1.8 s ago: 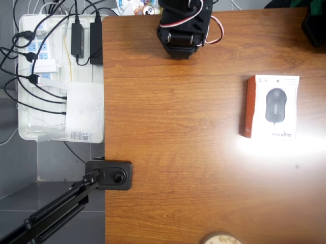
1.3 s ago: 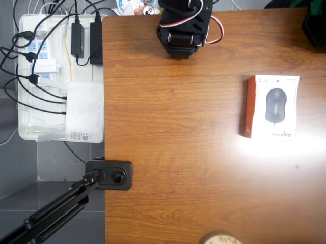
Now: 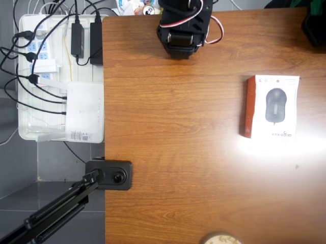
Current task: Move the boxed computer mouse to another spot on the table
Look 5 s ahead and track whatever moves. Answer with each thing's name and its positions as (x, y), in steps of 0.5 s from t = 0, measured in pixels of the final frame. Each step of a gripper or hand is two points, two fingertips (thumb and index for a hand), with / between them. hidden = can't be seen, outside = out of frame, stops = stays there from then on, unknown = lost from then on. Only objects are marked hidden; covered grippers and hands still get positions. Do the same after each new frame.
boxed computer mouse: (273, 107) (273, 107) (273, 107) (273, 107) (273, 107) (273, 107) (273, 107) (273, 107) (273, 107) (273, 108) (276, 115)
black robot gripper: (180, 50)/(179, 55) (180, 50)/(179, 55) (180, 50)/(179, 55) (180, 50)/(179, 55) (180, 50)/(179, 55) (199, 71)/(209, 74) (246, 126)/(282, 123) (267, 143)/(325, 145) (249, 106)/(325, 127) (243, 88)/(310, 105) (250, 98)/(305, 110)

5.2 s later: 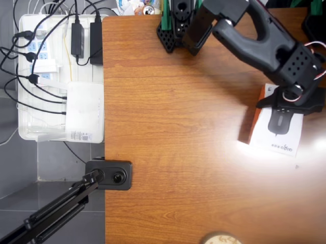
boxed computer mouse: (278, 119) (209, 130) (139, 140) (143, 118) (147, 112) (144, 114) (141, 116) (139, 112) (140, 106) stops
black robot gripper: (257, 106)/(305, 114) (207, 110)/(229, 135) (158, 115)/(153, 155) (158, 98)/(153, 138) (160, 92)/(158, 131) (157, 93)/(157, 132) (154, 94)/(157, 133) (148, 91)/(156, 130) (135, 84)/(160, 126) (125, 85)/(157, 139) (122, 104)/(145, 160)
human hand: outside outside outside outside outside outside (324, 102)/(313, 107) (323, 98)/(310, 103) (320, 94)/(307, 98) (320, 94)/(307, 98) outside

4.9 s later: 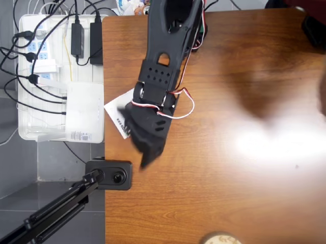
black robot gripper: (118, 108)/(142, 168) (138, 87)/(154, 128) (159, 67)/(166, 87) (175, 53)/(175, 60) (179, 50)/(178, 56) stops

